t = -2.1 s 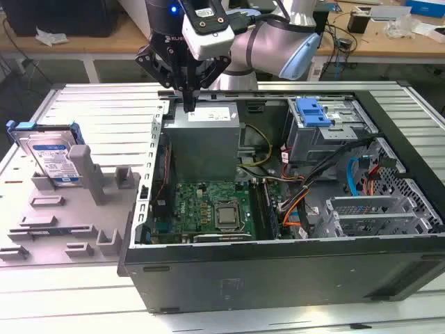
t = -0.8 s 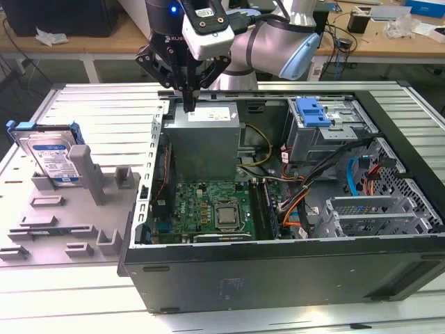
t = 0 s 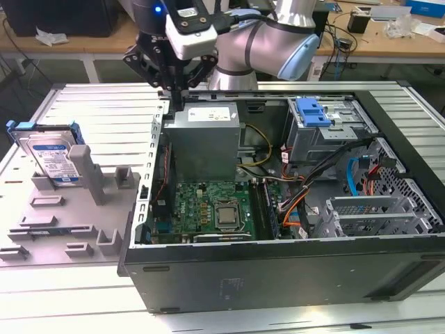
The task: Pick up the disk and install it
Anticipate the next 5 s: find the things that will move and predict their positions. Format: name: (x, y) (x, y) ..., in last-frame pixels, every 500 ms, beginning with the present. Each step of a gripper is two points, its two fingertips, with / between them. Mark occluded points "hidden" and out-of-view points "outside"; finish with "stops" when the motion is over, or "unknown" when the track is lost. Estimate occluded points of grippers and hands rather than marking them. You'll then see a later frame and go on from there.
gripper: (181, 109)/(181, 109) (169, 108)/(169, 108) (158, 107)/(157, 107) (142, 106)/(142, 106) (128, 105)/(128, 105) (116, 105)/(116, 105) (105, 104)/(104, 104) (93, 103)/(93, 103) (82, 102)/(81, 102) (68, 102)/(68, 102) (53, 103)/(52, 103)

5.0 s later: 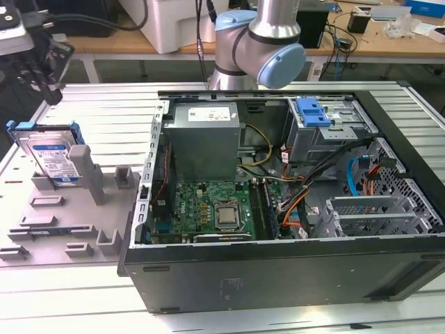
gripper: (53, 103)/(52, 103) (35, 104)/(35, 104) (20, 105)/(19, 104) (18, 105)/(18, 105) stops

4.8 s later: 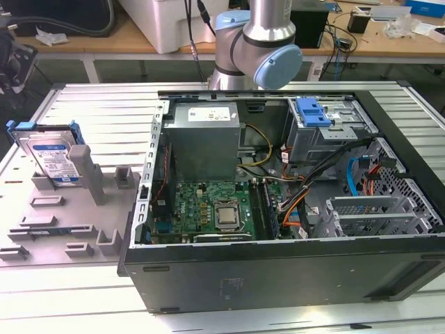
gripper: (16, 105)/(16, 105) (22, 105)/(6, 106) (25, 104)/outside (24, 103)/outside (23, 103)/outside (22, 103)/outside (22, 103)/outside stops

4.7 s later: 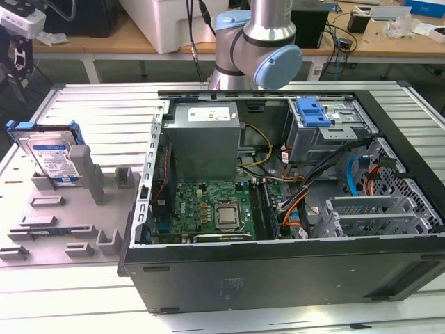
gripper: (19, 102)/outside (19, 103)/outside (18, 103)/outside (16, 103)/outside (15, 104)/(1, 117) (15, 104)/(3, 118) stops

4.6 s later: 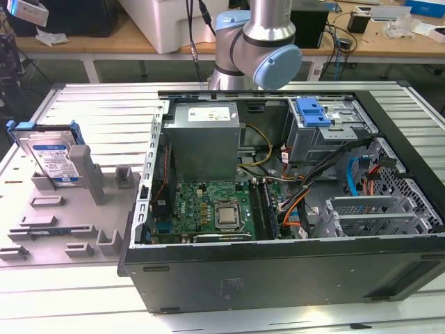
gripper: (15, 105)/(5, 118) (15, 105)/(5, 118) (16, 106)/(6, 119) (17, 107)/(6, 120) (19, 108)/(7, 121) (21, 108)/(9, 121) (21, 110)/(10, 123) (21, 112)/(10, 125) (22, 114)/(11, 127) (24, 117)/(13, 130) (25, 119)/(15, 133)

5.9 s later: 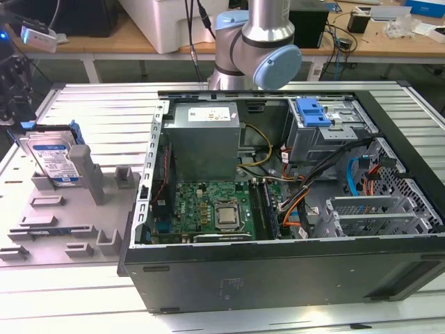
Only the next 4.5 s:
gripper: (26, 121)/(15, 135) (26, 122)/(16, 136) (27, 123)/(17, 136) (27, 123)/(17, 137) (28, 125)/(18, 138) (29, 127)/(20, 141) (29, 128)/(20, 142) stops

